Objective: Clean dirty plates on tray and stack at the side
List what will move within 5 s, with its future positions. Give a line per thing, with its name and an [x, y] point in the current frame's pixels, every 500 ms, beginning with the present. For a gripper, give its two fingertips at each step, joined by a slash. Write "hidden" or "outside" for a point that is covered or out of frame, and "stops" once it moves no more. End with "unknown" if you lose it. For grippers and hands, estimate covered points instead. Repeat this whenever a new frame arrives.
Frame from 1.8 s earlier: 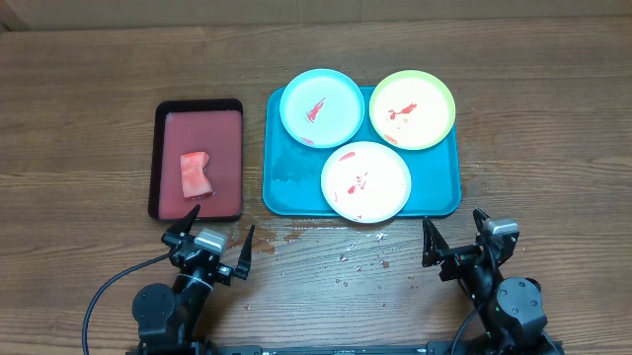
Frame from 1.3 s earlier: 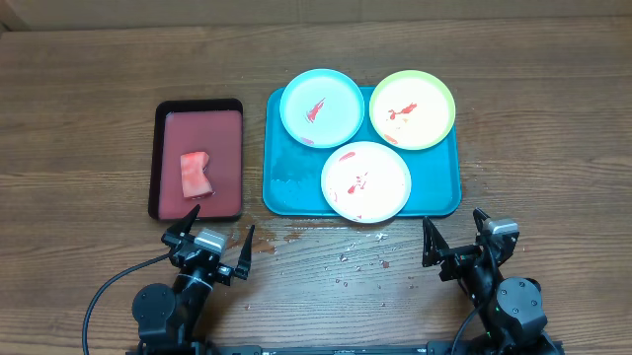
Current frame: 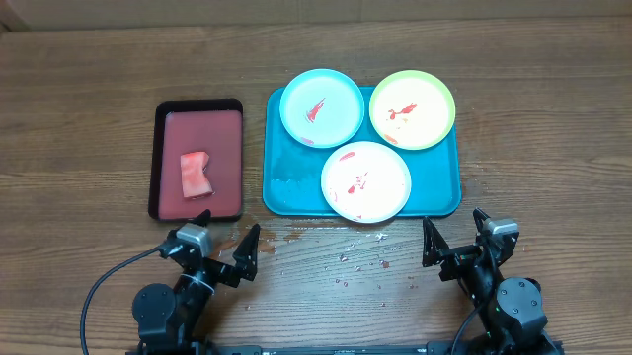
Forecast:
pink sponge: [196, 175] [196, 175] [196, 175] [196, 175] [196, 175] [196, 175] [196, 175] [196, 176] [185, 175] [186, 186] [196, 178]
robot's left gripper: [211, 213]/[256, 226] [218, 217]/[260, 228] [154, 206]/[209, 197] [127, 168]/[182, 150] [156, 175]/[201, 163] [178, 172]/[208, 164] [196, 172]/[197, 172] [195, 173]/[195, 173] [181, 170]/[181, 170] [184, 177]/[184, 177] [192, 176]/[193, 176]
robot's right gripper: [428, 220]/[476, 212] [428, 220]/[476, 212] [427, 220]/[475, 212] [427, 220]/[475, 212] [427, 220]/[475, 212] [427, 220]/[475, 212] [427, 220]/[475, 212] [427, 220]/[475, 212] [427, 220]/[475, 212] [410, 228]/[439, 225] [400, 235]/[430, 224]

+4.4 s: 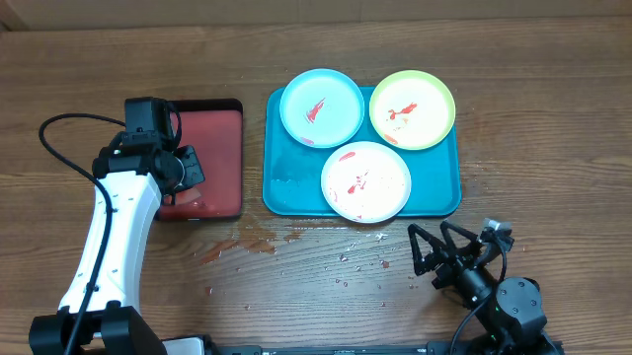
pink sponge: [185, 185] [190, 186] [225, 139] [279, 86] [317, 101] [315, 106] [313, 109] [313, 111] [311, 117] [308, 127] [302, 131]
light blue plate: [322, 108] [322, 108] [322, 108] [322, 108] [322, 108] [322, 108] [322, 108] [322, 108] [317, 114] [307, 130] [307, 130]
robot's left gripper: [182, 177]/[183, 177] [189, 177]/[190, 177] [224, 119]/[224, 119] [293, 87]/[294, 87] [322, 93]/[322, 93] [321, 93]/[321, 93] [317, 99]/[318, 99] [317, 100]/[317, 100] [316, 104]/[316, 104] [306, 121]/[306, 121] [293, 123]/[293, 123]
robot's right gripper: [412, 227]/[444, 224] [401, 236]/[429, 226] [380, 201]/[420, 188] [369, 148]/[393, 144] [372, 138]/[378, 137] [357, 132]/[371, 130] [349, 123]/[365, 123] [354, 122]/[368, 123] [359, 119]/[359, 119] [352, 125]/[352, 125] [352, 125]/[352, 125]

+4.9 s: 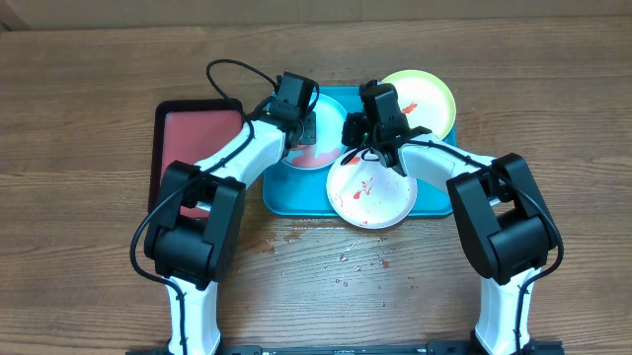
robot's left gripper: [294, 125]/[294, 125] [305, 119]/[306, 119] [303, 126]/[303, 126] [298, 133]/[298, 133] [315, 121]/[315, 121] [283, 128]/[283, 128] [297, 120]/[297, 120] [317, 126]/[318, 126] [313, 142]/[313, 142] [287, 125]/[287, 125] [296, 112]/[296, 112]

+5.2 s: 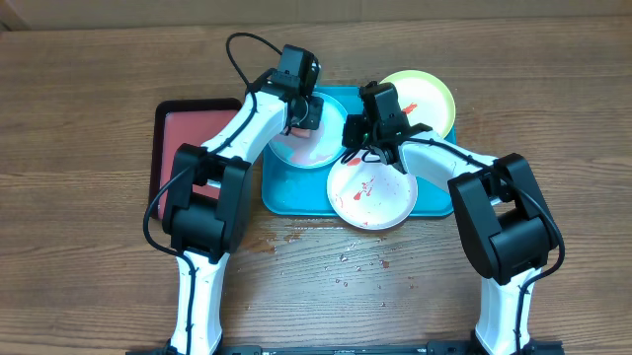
pink sponge: [302, 119] [301, 138] [289, 133] [250, 143] [210, 152] [195, 166] [190, 164] stops
light blue plate: [307, 130] [306, 141] [306, 136] [306, 137] [305, 138] [305, 138] [319, 128] [329, 118] [327, 119] [342, 101] [345, 91]
robot's left gripper: [310, 116]/[311, 116] [306, 137]/[306, 137] [291, 126]/[291, 126] [232, 97]/[233, 97] [190, 146]/[191, 146] [183, 153]/[209, 149] [154, 110]/[207, 98] [151, 110]/[210, 101] [153, 121]/[212, 112] stops
robot's right gripper: [352, 130]/[352, 130] [350, 133]/[350, 133] [350, 135]/[350, 135] [350, 137]/[350, 137] [350, 137]/[350, 137] [350, 138]/[350, 138] [362, 128]/[362, 128] [373, 106]/[373, 106] [361, 101]/[361, 101] [379, 87]/[379, 87] [385, 80]/[385, 80]

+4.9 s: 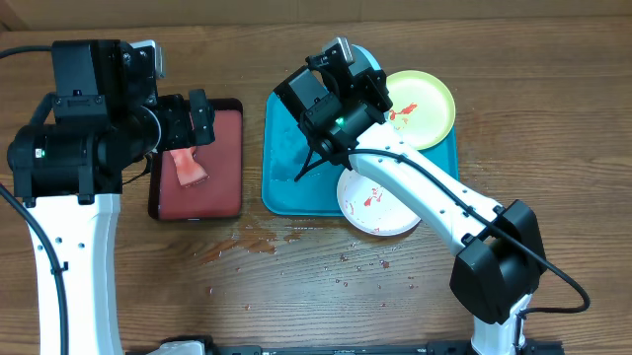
light blue plate: [347, 91] [341, 90] [337, 91] [338, 104] [340, 117] [355, 107] [471, 89] [532, 109] [527, 122] stops
robot's right gripper: [385, 81]/[385, 81] [381, 76]/[381, 76] [367, 79]/[367, 79] [362, 80]/[362, 80] [362, 91]/[362, 90] [393, 95]/[393, 95] [530, 93]/[530, 93] [581, 130]/[582, 130] [564, 126]/[584, 141] [486, 109]/[527, 125] [421, 174]/[465, 183]

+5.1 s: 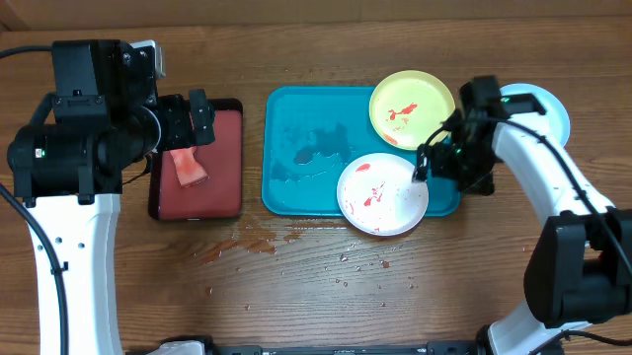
white plate: [382, 194] [382, 194] [366, 189] [331, 157] [326, 143] [324, 149] stops
robot's left gripper: [153, 121]/[212, 112] [153, 121]/[212, 112] [153, 121]/[212, 112] [153, 121]/[212, 112] [153, 121]/[212, 112] [153, 121]/[212, 112] [153, 121]/[212, 112] [149, 129]/[208, 119] [160, 166]/[210, 152] [176, 170]/[217, 158] [184, 172]/[212, 163]
robot's right gripper: [414, 182]/[458, 190] [421, 195]/[435, 197] [416, 189]/[416, 189] [368, 162]/[369, 162] [370, 153]/[370, 153] [355, 154]/[376, 162] [355, 142]/[401, 147] [367, 161]/[414, 164] [378, 167]/[427, 169] stops

